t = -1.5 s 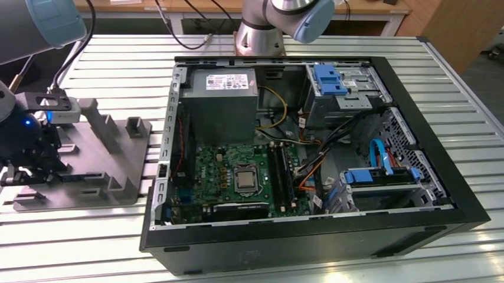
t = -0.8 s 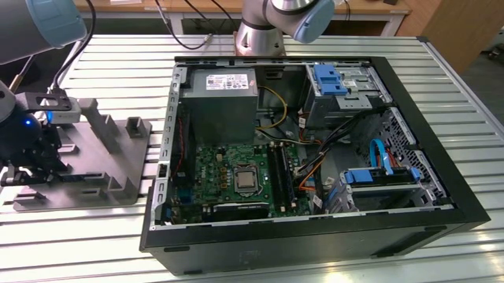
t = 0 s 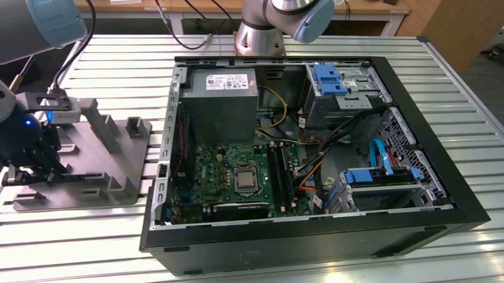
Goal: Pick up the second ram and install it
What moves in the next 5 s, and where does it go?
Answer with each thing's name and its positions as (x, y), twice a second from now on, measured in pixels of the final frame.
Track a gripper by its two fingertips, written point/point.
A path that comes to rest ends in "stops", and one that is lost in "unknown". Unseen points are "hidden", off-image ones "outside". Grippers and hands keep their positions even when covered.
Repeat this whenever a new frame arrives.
RAM stick: (65, 178) (65, 178) (65, 177) (65, 177) (64, 177) (64, 176) (63, 175) (61, 174) (59, 172) (56, 170) (53, 166)
gripper: (67, 181)/(65, 187) (67, 181)/(65, 187) (67, 181)/(65, 187) (67, 183)/(66, 186) (66, 184)/(66, 185) (66, 184)/(66, 185) (65, 183)/(65, 184) (64, 182)/(64, 183) (61, 180)/(61, 181) (59, 178)/(59, 179) (56, 176)/(56, 177)

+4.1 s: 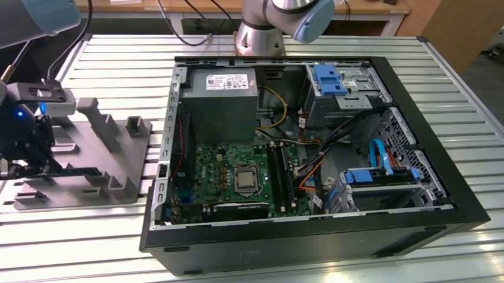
RAM stick: (58, 172) (55, 169) (53, 166) (50, 162) (46, 159) (43, 154) (39, 150) (34, 145) (27, 139) (21, 134) (17, 130)
gripper: (61, 180)/(61, 180) (58, 178)/(58, 178) (56, 175)/(55, 176) (49, 170)/(49, 171) (45, 167)/(45, 167) (40, 163)/(40, 164) (36, 160)/(36, 161) (31, 156)/(31, 157) (23, 149)/(23, 150) (15, 143)/(15, 144) (11, 140)/(11, 141)

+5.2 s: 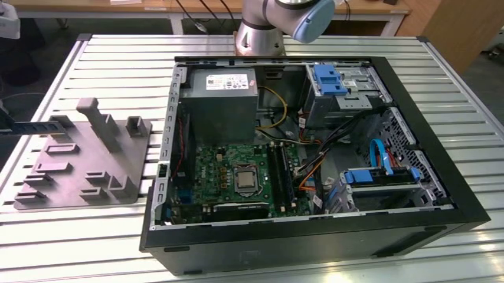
RAM stick: (16, 128) (12, 124) (8, 120) (4, 116) (1, 113) (0, 110) (0, 109) (2, 108) (11, 108) (22, 108) (35, 107)
gripper: (10, 139)/(9, 140) (5, 135)/(4, 136) outside outside outside outside outside outside (2, 120)/(2, 120) (13, 119)/(12, 120) (32, 118)/(32, 119)

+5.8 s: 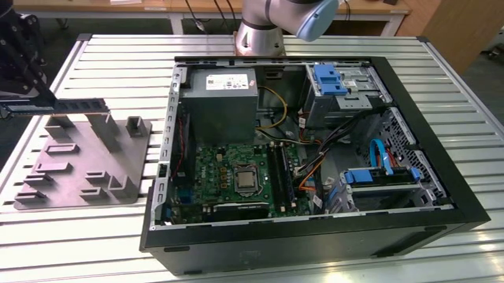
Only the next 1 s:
RAM stick: (54, 107) (66, 107) (77, 106)
gripper: (50, 117)/(50, 118) (59, 116)/(59, 117) (70, 116)/(70, 116)

